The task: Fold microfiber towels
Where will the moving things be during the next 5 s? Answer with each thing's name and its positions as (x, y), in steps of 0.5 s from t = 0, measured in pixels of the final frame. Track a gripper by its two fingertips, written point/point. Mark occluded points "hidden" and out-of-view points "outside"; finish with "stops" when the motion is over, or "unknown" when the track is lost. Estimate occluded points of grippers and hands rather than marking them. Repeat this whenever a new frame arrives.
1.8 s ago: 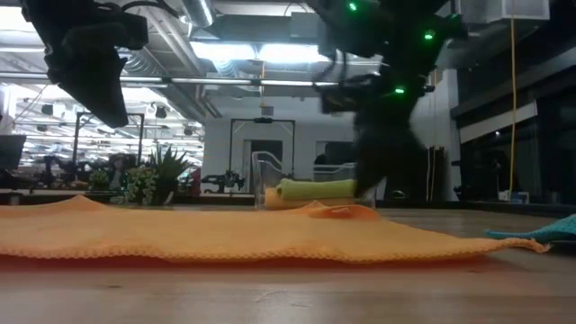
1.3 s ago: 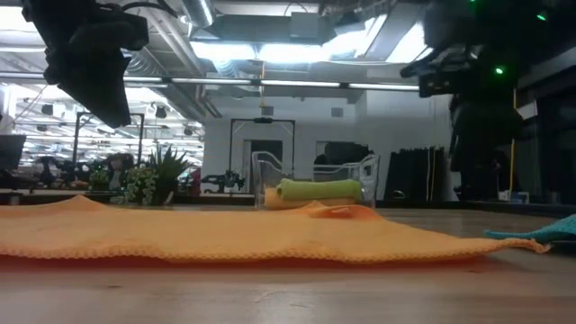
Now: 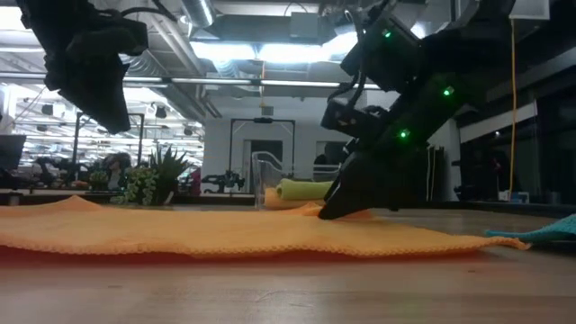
robot's left gripper: (118, 132)/(127, 131) (115, 141)/(125, 139) (116, 141)/(125, 139) (109, 144)/(118, 142) (100, 149)/(109, 146) (72, 194)/(88, 195) (75, 204)/(95, 204) (80, 210)/(93, 211) (88, 211)/(90, 211) stops
robot's right gripper: (321, 220)/(326, 203) (307, 211)/(313, 199) (314, 216)/(318, 209) (313, 215)/(315, 211) (313, 209)/(316, 205) (317, 203)/(320, 200) (318, 204)/(320, 201) (322, 207)/(324, 204) (316, 203)/(319, 199) (311, 212)/(319, 202) (311, 208)/(321, 200)

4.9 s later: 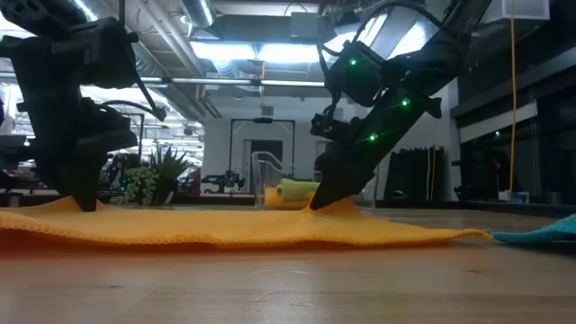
orange microfiber towel: (220, 224) (220, 224) (220, 223) (225, 212) (220, 195) (238, 184) (259, 183) (266, 180) (269, 179) (271, 176) (274, 175)
robot's left gripper: (86, 211)/(90, 211) (86, 211)/(90, 211) (91, 209)/(93, 209) (119, 184)/(119, 184) (184, 121)/(184, 121) (230, 109)/(230, 109) (258, 95)/(258, 95) (267, 88)/(267, 88) (273, 83)/(273, 83) (273, 82)/(274, 82) (278, 81)/(279, 78)
robot's right gripper: (311, 209)/(321, 201) (310, 216)/(316, 212) (311, 212)/(312, 212) (311, 173)/(311, 173) (297, 143)/(297, 143) (280, 110)/(280, 111) (277, 105)/(277, 105) (274, 98)/(274, 98) (270, 90)/(271, 92) (263, 65)/(268, 85) (263, 62)/(268, 85)

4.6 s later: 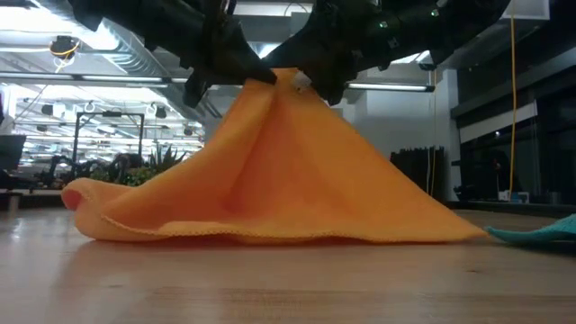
orange microfiber towel: (272, 176) (275, 175) (278, 176) (282, 178) (282, 178) (282, 175) (281, 144) (415, 121) (437, 121) (387, 129) (366, 131)
robot's left gripper: (274, 81)/(274, 81) (278, 81)/(282, 73) (283, 71)/(291, 51) (280, 76)/(288, 56) (282, 72)/(290, 52) (280, 38)/(285, 13) outside outside outside outside (218, 33)/outside
robot's right gripper: (263, 64)/(268, 86) (263, 62)/(268, 85) (263, 67)/(270, 88) (263, 66)/(270, 88) (267, 79)/(272, 90) (269, 83)/(269, 84) outside outside outside outside outside

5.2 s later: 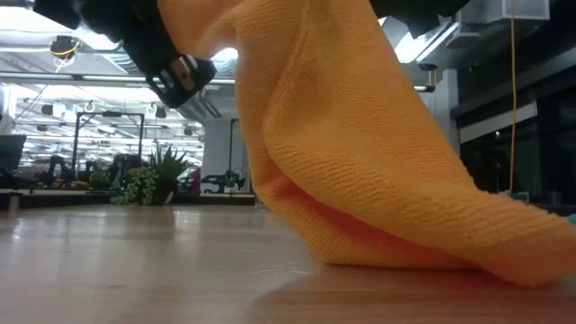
orange microfiber towel: (364, 131) (331, 133) (342, 133) (371, 133) (397, 133) (413, 135) (415, 141) (418, 147) (433, 148) (330, 138) (283, 124)
robot's left gripper: (202, 35)/(188, 7) outside outside outside (275, 98)/(255, 50) (308, 70)/(300, 16) (361, 30)/outside (359, 63)/(354, 11) (348, 14)/(347, 7) outside outside

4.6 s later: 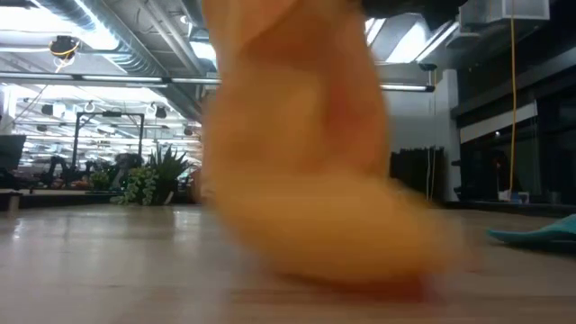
orange microfiber towel: (304, 135) (277, 122) (250, 108) (223, 95) (189, 123) (202, 153) (238, 167) (242, 177) (230, 191) (219, 205) (219, 205)
robot's left gripper: outside outside outside outside outside (217, 57)/(217, 57) (246, 79)/(246, 79) (217, 115)/(217, 115) (164, 138)/(162, 139) (156, 124)/(149, 124) (141, 67)/(137, 65)
robot's right gripper: outside outside outside outside outside (238, 71)/(239, 71) (282, 119)/(282, 119) (275, 123)/(275, 123) (259, 129)/(256, 130) (271, 108)/(258, 123) (260, 119)/(262, 128)

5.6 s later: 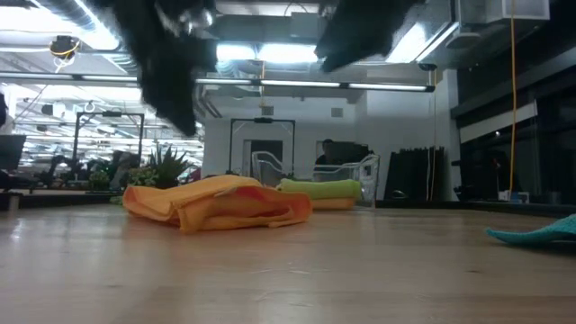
orange microfiber towel: (219, 205) (233, 210) (248, 215) (265, 221) (269, 223) (259, 223) (254, 226) (253, 232) stops
robot's left gripper: (190, 140)/(195, 138) (183, 215)/(190, 215) (186, 153)/(189, 136) (230, 151)/(233, 140) (185, 238)/(187, 231) (182, 221)/(182, 212) (233, 180)/(235, 175) (167, 210)/(170, 214) (187, 133)/(191, 128) (179, 152)/(183, 147) (134, 179)/(140, 173)
robot's right gripper: (314, 61)/(321, 74) (333, 34)/(338, 47) (360, 63)/(361, 72) (349, 137)/(348, 148) (331, 226)/(335, 219) (315, 155)/(321, 159) (294, 187)/(296, 193) (297, 228)/(300, 227) (297, 123)/(304, 134) (370, 128)/(374, 141) (359, 195)/(363, 210)

